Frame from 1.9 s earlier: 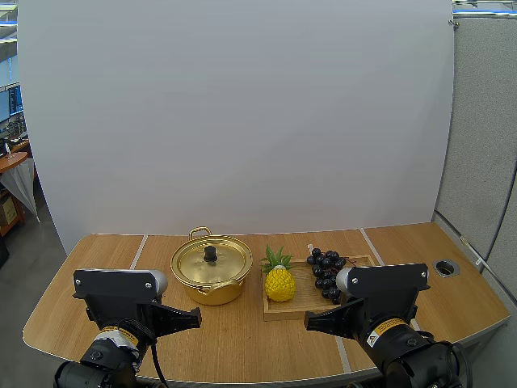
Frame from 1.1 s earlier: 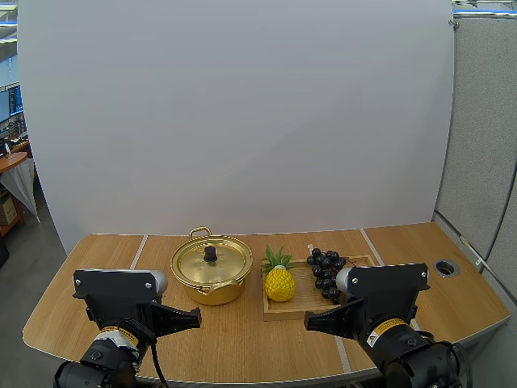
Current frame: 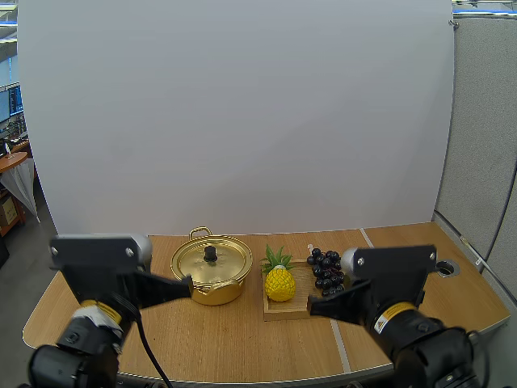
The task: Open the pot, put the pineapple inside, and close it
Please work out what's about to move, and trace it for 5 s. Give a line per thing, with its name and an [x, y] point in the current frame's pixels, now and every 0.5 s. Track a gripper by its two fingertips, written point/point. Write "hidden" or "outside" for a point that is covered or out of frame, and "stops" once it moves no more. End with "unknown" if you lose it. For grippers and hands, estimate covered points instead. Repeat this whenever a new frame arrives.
left gripper: [132, 254]/[137, 254] [117, 198]/[124, 198] [130, 208]/[136, 208] [135, 193]/[142, 193] [158, 230]/[170, 208] [172, 248]/[184, 218] [188, 245]/[200, 218] [209, 239]/[222, 215] [214, 250]/[228, 228] [211, 259]/[222, 238] [211, 256]/[215, 247]
right gripper: [348, 269]/[353, 269] [358, 240]/[364, 240] [352, 242]/[358, 242] [333, 254]/[339, 254] [322, 258]/[341, 258] [314, 261]/[350, 262] stops

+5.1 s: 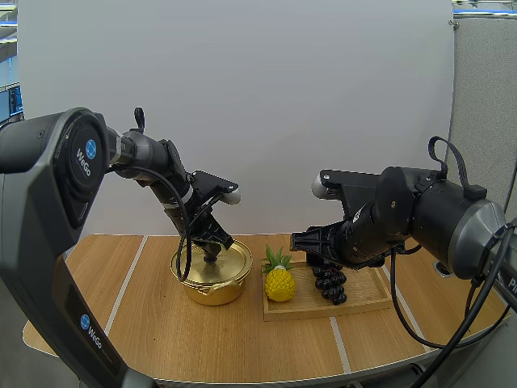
gold pot lid with black knob: [211, 261] [198, 169] [186, 78] [166, 0] hidden hidden hidden hidden hidden hidden hidden
yellow toy pineapple: [279, 276] [279, 276] [279, 276] [279, 276] [279, 276] [279, 276] [279, 276] [279, 276] [280, 276] [280, 268] [246, 239]
left gripper: [211, 255]/[214, 248] [197, 164]/[200, 157] [183, 74]/[186, 66] outside outside outside outside outside outside outside outside
right gripper: [312, 263]/[353, 264] [312, 263]/[353, 264] [312, 263]/[353, 264] [310, 260]/[351, 262] [281, 242]/[322, 244] [275, 253]/[315, 255] [270, 264]/[308, 266] [265, 274]/[302, 276] [267, 281]/[299, 282] [266, 277]/[297, 277] [233, 248]/[264, 248]

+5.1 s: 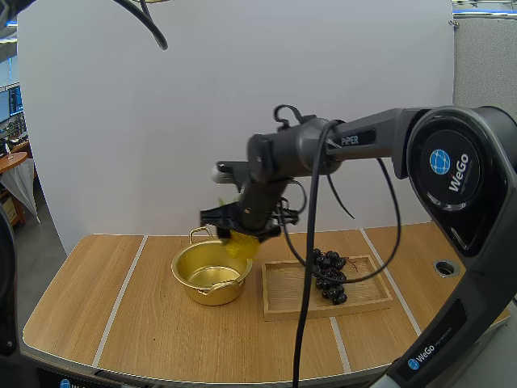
gold pot lid with black knob: hidden hidden hidden hidden hidden hidden hidden hidden [170, 16] [173, 66] [188, 140]
yellow toy pineapple: [238, 233] [212, 254] [212, 260] [212, 266] [212, 272] stops
left gripper: outside outside outside outside outside outside outside outside [166, 8]/[169, 2] [169, 59]/[173, 51] [185, 134]/[188, 127]
right gripper: [225, 242]/[256, 242] [200, 267]/[230, 261] [198, 260]/[231, 254] [197, 253]/[231, 247] [195, 247]/[232, 239] [222, 212]/[268, 202] [260, 193]/[311, 181] [271, 185]/[323, 175] stops

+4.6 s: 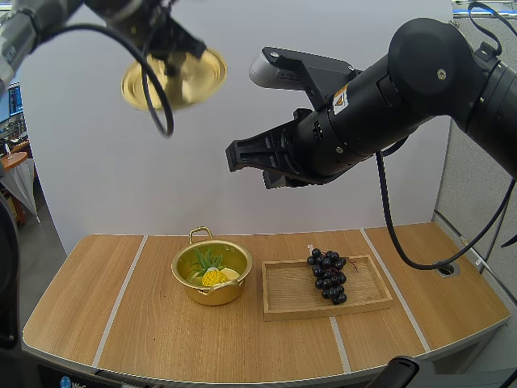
gold pot lid with black knob: [174, 78] [192, 156] [210, 234] [212, 247] [212, 259] [212, 260] [212, 261] [209, 261] [204, 260] stops
left gripper: [170, 71]/[174, 64] [189, 150]/[192, 143] [207, 228]/[210, 221] [211, 241]/[214, 235] [210, 255]/[213, 248] [210, 256]/[213, 250] [205, 257]/[216, 247] [191, 231]/[214, 215] [169, 166]/[196, 146] [143, 92]/[175, 61] [153, 111]/[182, 82]

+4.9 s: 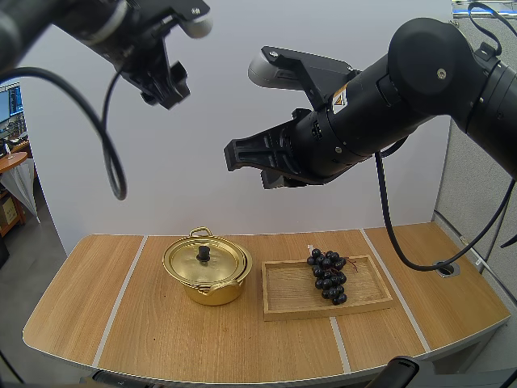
left gripper: [149, 100]/[179, 70] [168, 153]/[194, 129] [188, 206]/[209, 189] [196, 229]/[217, 213] [195, 243]/[217, 227] [196, 257]/[215, 241] [201, 259]/[207, 251] [202, 254]/[207, 247] [205, 256]/[211, 249] [208, 258]/[214, 251] [208, 259]/[214, 252]

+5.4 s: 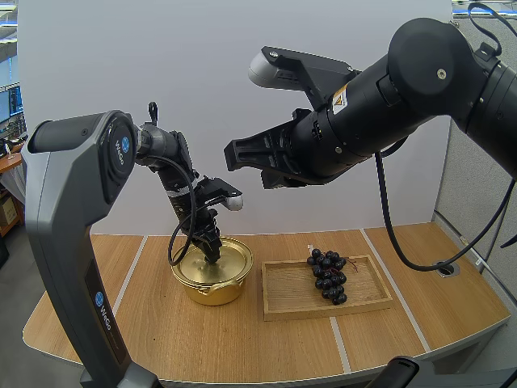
left gripper: [208, 260]/[214, 253] [202, 256]/[222, 238] [194, 223]/[216, 208] [165, 148]/[193, 124] [124, 95]/[155, 59] [99, 60]/[124, 37] [90, 69]/[112, 68] [90, 109]/[110, 106] [91, 121]/[111, 118] [112, 170]/[127, 168] [132, 218]/[144, 218]
right gripper: [268, 186]/[321, 175] [268, 186]/[321, 175] [268, 186]/[321, 175] [268, 186]/[321, 175] [274, 181]/[327, 172] [328, 162]/[370, 158] [422, 140]/[441, 142] [438, 143]/[448, 145] [395, 173]/[402, 173] [377, 210]/[383, 210] [359, 248]/[365, 248]

